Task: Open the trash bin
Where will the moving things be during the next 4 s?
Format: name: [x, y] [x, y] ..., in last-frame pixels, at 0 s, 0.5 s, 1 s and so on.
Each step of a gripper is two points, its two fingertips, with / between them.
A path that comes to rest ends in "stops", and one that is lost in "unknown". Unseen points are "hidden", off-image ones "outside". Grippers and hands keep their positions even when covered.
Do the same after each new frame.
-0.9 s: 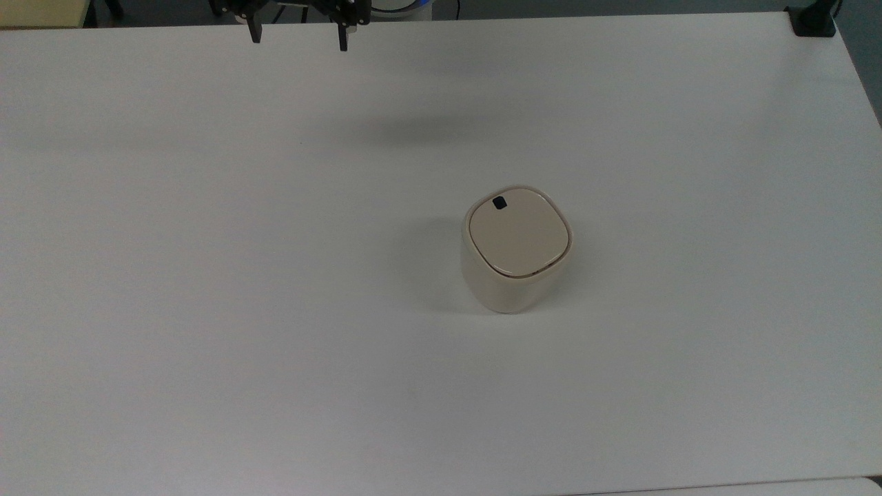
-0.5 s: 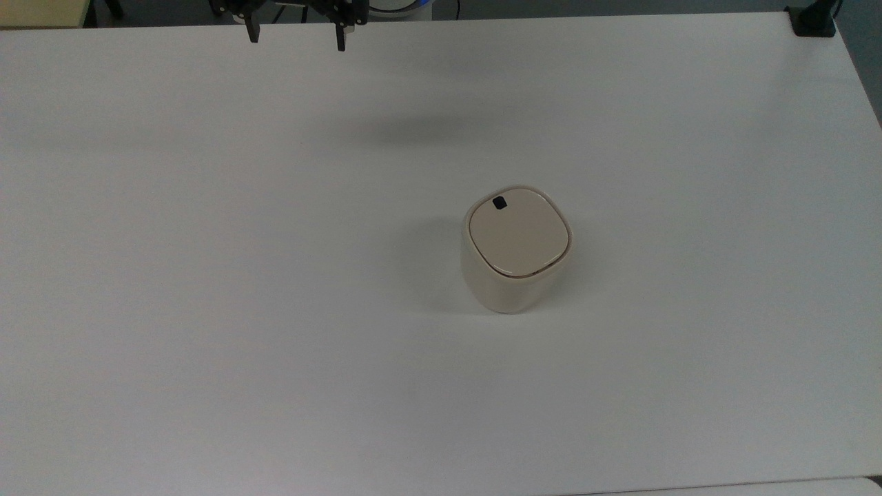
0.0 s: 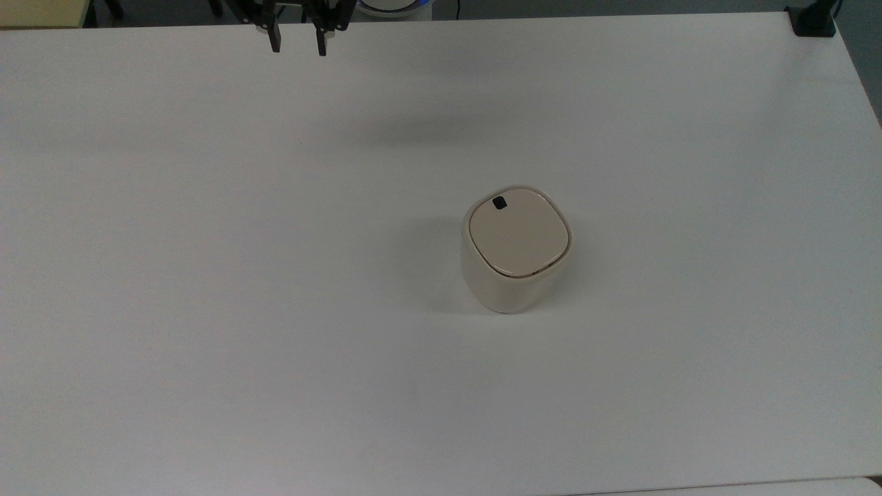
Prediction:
beige trash bin lid: [518, 233] [518, 233] [518, 233] [518, 233] [518, 233] [521, 230] [541, 240] stops
gripper: [280, 49]/[323, 52] [315, 58]/[316, 58] [425, 106]/[425, 106] [502, 184]/[503, 184] [515, 208]/[516, 207] [507, 199]/[509, 199] [362, 91]/[368, 91] [310, 47]/[320, 47] [283, 43]/[339, 47]

